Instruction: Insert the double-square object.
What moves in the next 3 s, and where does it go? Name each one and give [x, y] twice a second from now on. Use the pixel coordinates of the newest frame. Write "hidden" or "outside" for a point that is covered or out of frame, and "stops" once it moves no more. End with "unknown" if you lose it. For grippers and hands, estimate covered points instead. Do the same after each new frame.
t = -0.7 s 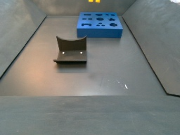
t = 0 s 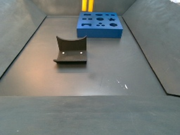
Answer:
yellow double-square peg: [88, 5] [86, 5] [86, 6] [86, 7] [87, 8] stops

